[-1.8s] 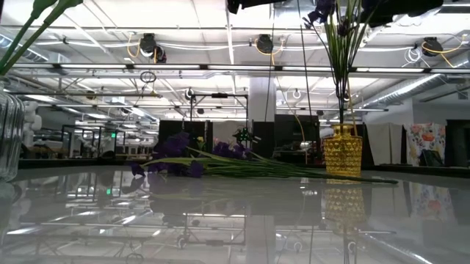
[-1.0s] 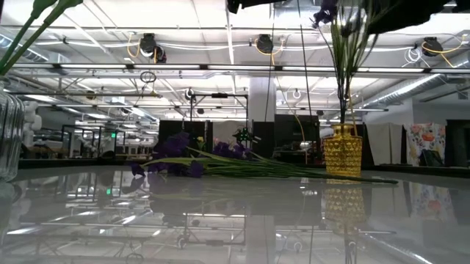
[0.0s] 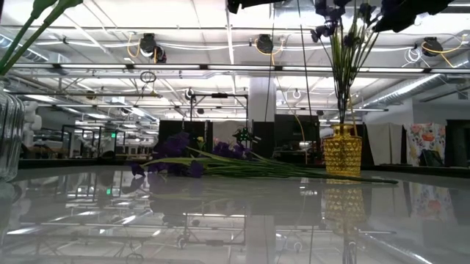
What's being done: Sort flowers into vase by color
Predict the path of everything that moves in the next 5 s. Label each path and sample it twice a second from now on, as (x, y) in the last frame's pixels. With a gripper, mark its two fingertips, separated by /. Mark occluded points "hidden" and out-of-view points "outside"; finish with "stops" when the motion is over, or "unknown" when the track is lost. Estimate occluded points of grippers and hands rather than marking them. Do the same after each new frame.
purple flower bunch: (244, 157) (244, 157) (244, 157) (244, 157) (244, 157) (244, 157) (240, 134) (236, 112) (232, 89) (234, 51) (236, 12)
robot's left gripper: outside (280, 7)/outside (261, 31)/(270, 24) (261, 85)/(272, 81) (267, 126)/(279, 124) (255, 154)/(270, 153) (250, 168)/(263, 171) (254, 155)/(257, 156) (247, 91)/(248, 91) (246, 23)/(246, 24) (249, 9)/(249, 10)
robot's right gripper: (388, 20)/(374, 30) (403, 28)/(389, 43) (415, 18)/(403, 33) outside/(410, 6) outside/(409, 4) outside/(409, 4) outside/(408, 2) outside outside outside outside

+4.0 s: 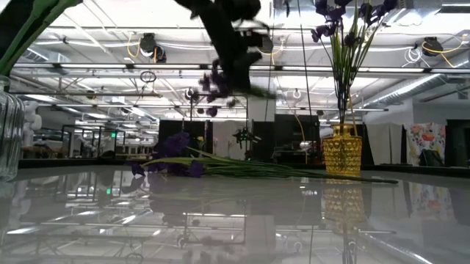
purple flower bunch: (232, 89) (234, 51) (236, 12) (234, 8) (232, 5) (217, 6) hidden hidden hidden hidden hidden
robot's left gripper: (247, 91)/(248, 91) (246, 23)/(246, 24) (249, 9)/(249, 10) outside outside outside outside outside outside outside outside
robot's right gripper: outside outside outside (264, 10)/(267, 9) (264, 11)/(265, 11) (270, 13)/(270, 13) outside outside outside outside outside

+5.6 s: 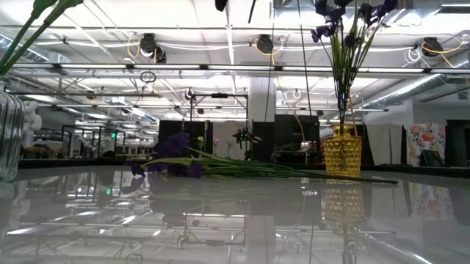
purple flower bunch: (347, 56) (347, 56) (347, 56) (347, 56) (347, 56) (337, 56) (334, 57) (338, 57) (337, 57) (336, 57) (333, 58)
purple flower bunch: (253, 7) (248, 10) (247, 10) (299, 6) (340, 10) (339, 28) (339, 27) (341, 21) (338, 26) (335, 33) (328, 45)
robot's left gripper: outside outside outside (244, 12)/outside (254, 30)/(258, 12) (255, 26)/(259, 5) (253, 30)/(256, 9) (252, 32)/(255, 13) stops
robot's right gripper: outside outside outside outside (328, 2)/(328, 2) (326, 22)/(326, 22) (330, 13)/(330, 13) outside (326, 33)/(326, 33) (317, 43)/(317, 43) (316, 59)/(316, 59)

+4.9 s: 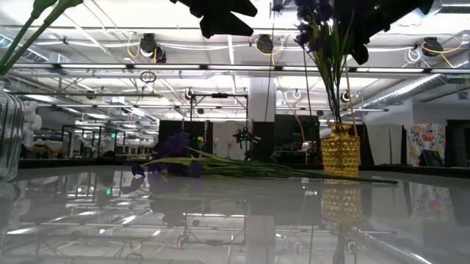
purple flower bunch: (328, 43) (325, 54) (328, 56) stops
purple flower bunch: (220, 164) (220, 164) (220, 164) (220, 164) (220, 164) (220, 164) (218, 165) (215, 167) (215, 165) (214, 165) (206, 158)
robot's left gripper: (252, 33)/(255, 14) (252, 33)/(255, 14) (251, 34)/(253, 16) (248, 46)/(250, 28) (252, 90)/(249, 84) (248, 143)/(244, 145) (249, 163)/(245, 163) (239, 171)/(231, 175) (238, 158)/(233, 159) (237, 169)/(232, 173) (229, 172)/(225, 175)
robot's right gripper: (316, 55)/(316, 56) (317, 69)/(317, 70) (319, 62)/(323, 69) (345, 19)/(348, 35) (360, 8)/(359, 25) (362, 1)/(359, 18) stops

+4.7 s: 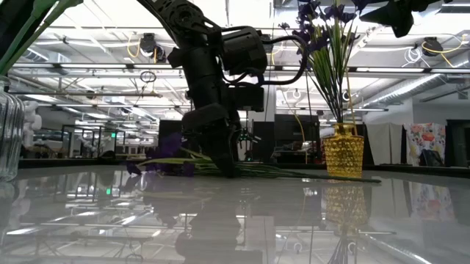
purple flower bunch: (213, 164) (202, 154) (194, 122) (190, 70) (192, 31) (188, 7) (181, 5) (175, 3) (180, 4) (185, 1) hidden
robot's left gripper: (234, 176)/(228, 180) (223, 161)/(221, 163) (212, 122)/(211, 123) (209, 73)/(207, 74) (214, 32)/(213, 32) (203, 6)/(202, 7) outside outside outside outside outside
robot's right gripper: (362, 4)/(360, 20) (362, 4)/(360, 20) (362, 2)/(359, 19) outside/(356, 5) outside outside outside/(264, 0) outside outside outside outside

